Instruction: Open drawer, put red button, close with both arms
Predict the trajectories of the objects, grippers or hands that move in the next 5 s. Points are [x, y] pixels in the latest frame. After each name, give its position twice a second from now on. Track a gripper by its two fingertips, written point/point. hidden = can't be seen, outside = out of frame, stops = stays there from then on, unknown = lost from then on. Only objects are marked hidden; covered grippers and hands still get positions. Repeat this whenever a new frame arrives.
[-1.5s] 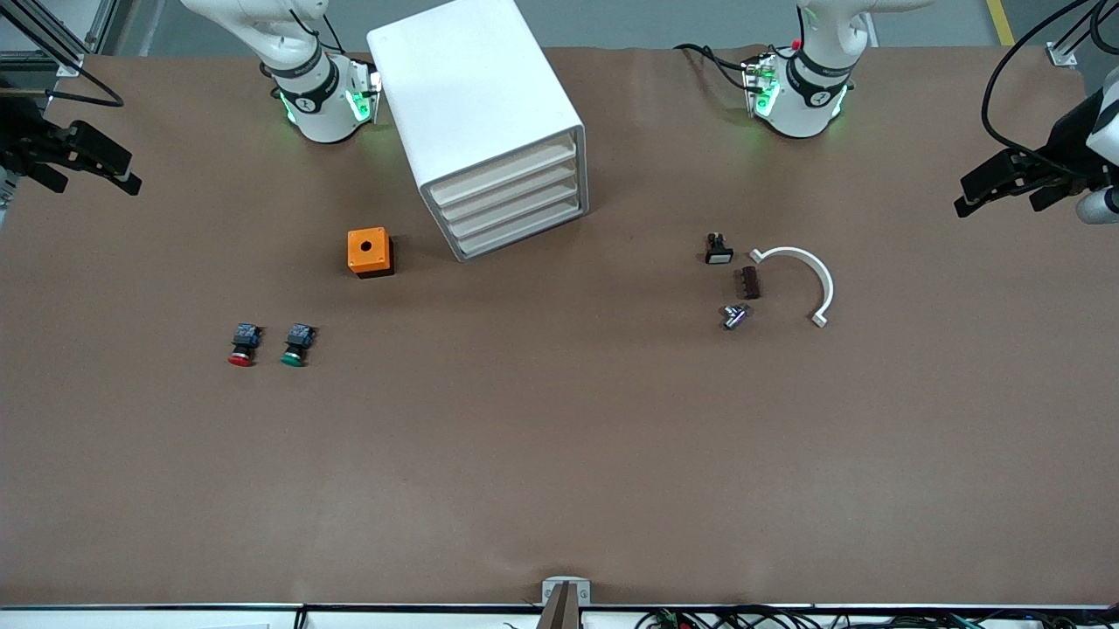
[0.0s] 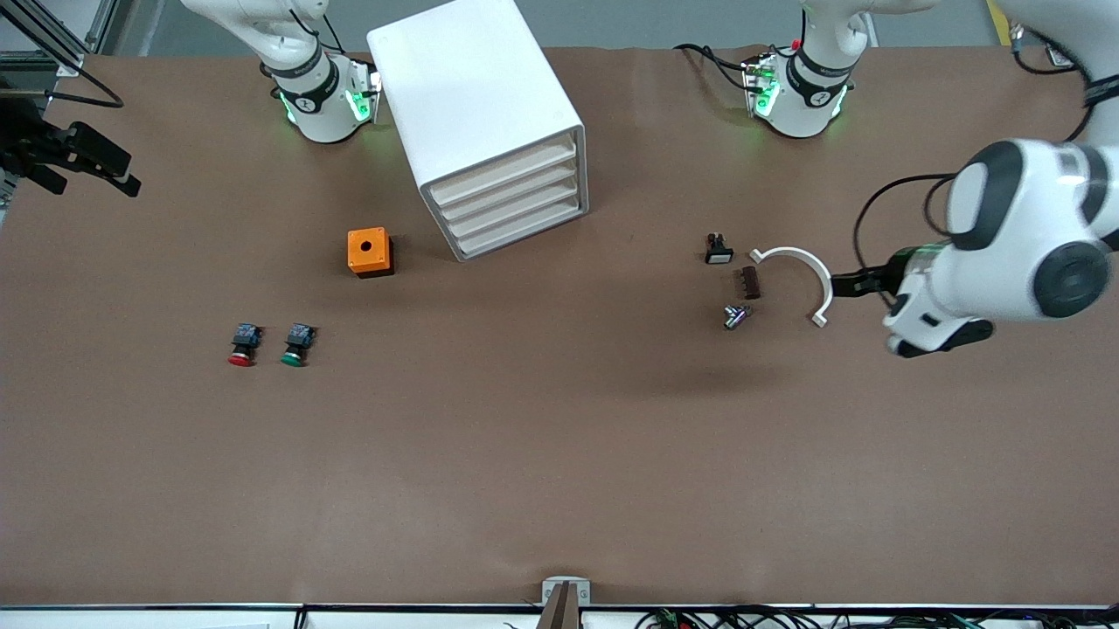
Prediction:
white drawer: [490, 150] [490, 150] [490, 150] [490, 150] [490, 150] [490, 150] [490, 150] [490, 150] [492, 156] [507, 184] [520, 210]
robot's left gripper: [839, 281]/[893, 267] [746, 291]/[793, 263] [664, 292]/[689, 246] [613, 285]/[622, 239] [587, 250]/[590, 213] [570, 207]/[572, 187] [557, 185]/[558, 165] [549, 172]/[550, 157] [549, 167]/[549, 163] [568, 198]/[568, 194] [587, 232]/[588, 226]
robot's right gripper: [67, 188]/[135, 190] [66, 188]/[134, 190] [57, 188]/[125, 191] [52, 188]/[119, 191] [47, 192]/[114, 197] [70, 248]/[130, 254] [86, 276]/[147, 281] [133, 302]/[187, 307] [154, 317]/[202, 324] [197, 341]/[241, 348] [211, 340]/[254, 346]

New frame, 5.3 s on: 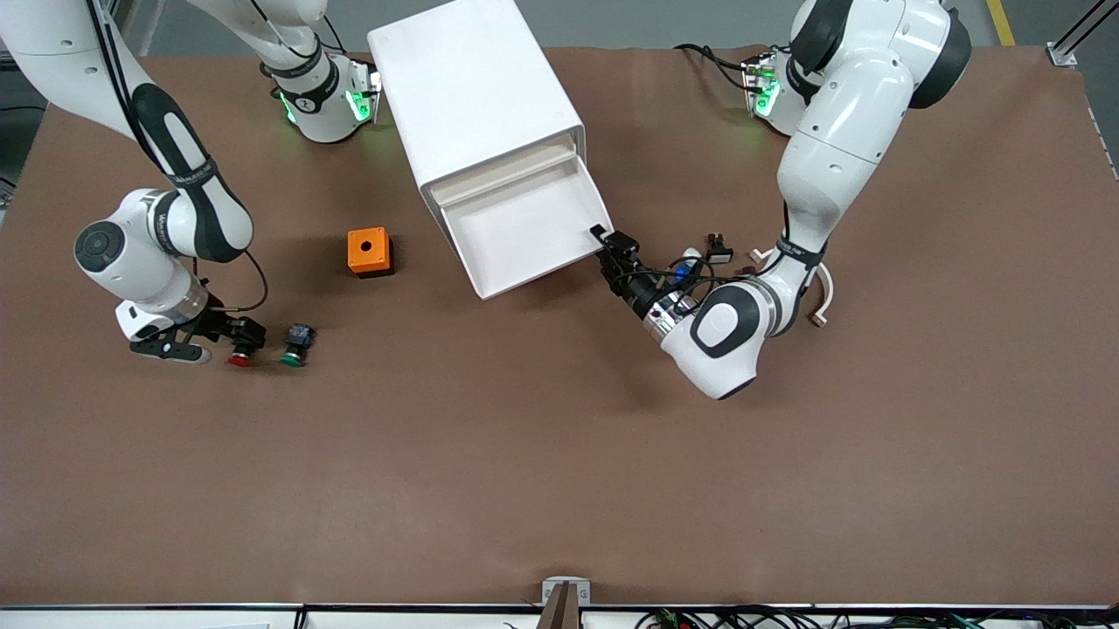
red push button: [245, 344] [245, 344] [243, 343] [254, 335] [322, 307] [391, 279] [457, 252] [511, 227] [531, 221] stops
robot's left gripper: [591, 241]/[592, 228] [602, 278]/[613, 240] [619, 299]/[644, 255] [662, 351]/[695, 312] [704, 379]/[746, 348] [688, 372]/[735, 345] [667, 365]/[714, 341] [647, 344]/[695, 323] [640, 330]/[687, 310] [597, 316]/[646, 299] [574, 311]/[623, 298]
robot's right gripper: [217, 338]/[259, 344] [225, 337]/[266, 341] [242, 336]/[261, 338] [233, 330]/[252, 331] [269, 298]/[290, 303] [374, 262]/[395, 271] [462, 231]/[482, 241] [519, 204]/[538, 213] [535, 207]/[553, 216] stops

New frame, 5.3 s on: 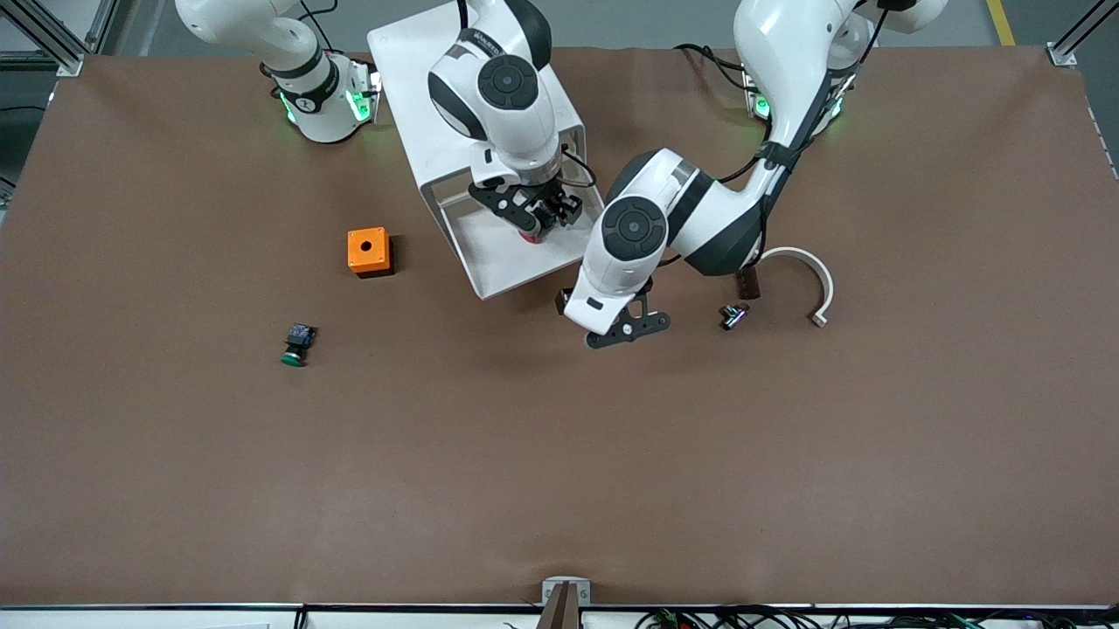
red push button: [537, 220] [537, 220] [536, 220] [529, 208] [516, 185] hidden hidden hidden hidden hidden hidden
white drawer: [525, 218] [525, 218] [524, 218] [517, 204] [502, 177] [490, 150] stops
robot's left gripper: [574, 309]/[622, 296] [568, 303]/[616, 291] [549, 283]/[597, 274] [536, 268]/[583, 261] [520, 247]/[567, 243] [504, 224]/[551, 223] [497, 212]/[542, 210] [512, 246]/[559, 239] [580, 322]/[628, 307] [642, 354]/[691, 335] [740, 324]/[798, 324]
robot's right gripper: [535, 201]/[565, 218] [497, 198]/[547, 216] [389, 236]/[449, 245] [234, 263]/[298, 265] [107, 272]/[171, 266] [60, 267]/[124, 262] [44, 260]/[110, 261] [34, 242]/[102, 242] [26, 217]/[97, 216] [33, 209]/[103, 207] [52, 191]/[119, 189]

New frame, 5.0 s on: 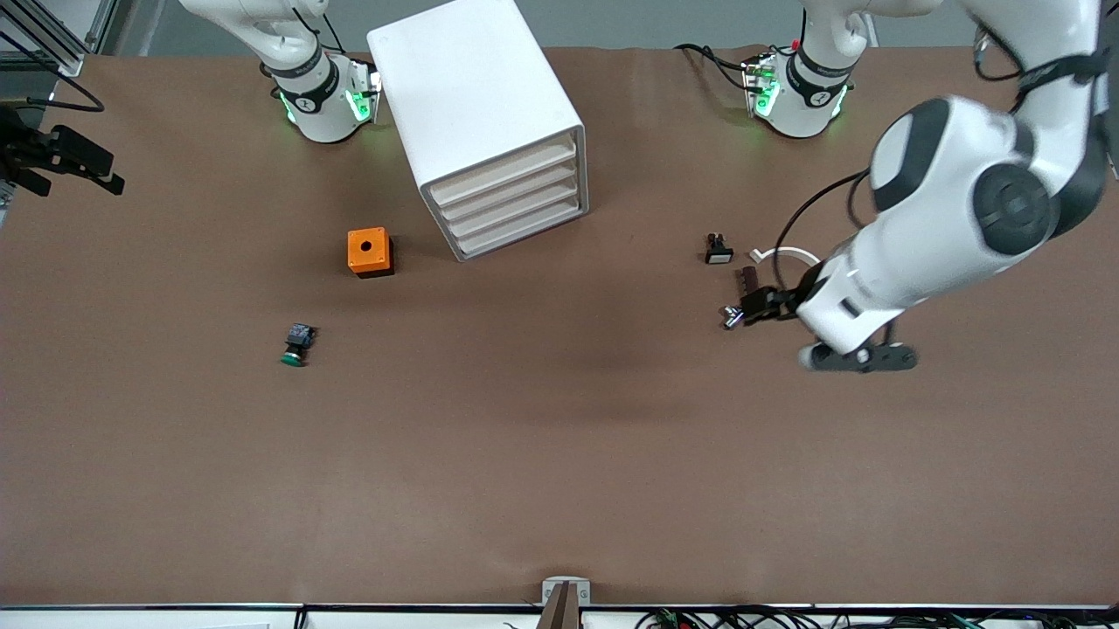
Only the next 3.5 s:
robot's left gripper: [745, 321]/[804, 322] [849, 266]/[911, 269] [912, 254]/[974, 251] [947, 251]/[1008, 245] [941, 247]/[1002, 244] [943, 248]/[1008, 245] [960, 249]/[1026, 244] [974, 246]/[1044, 242]

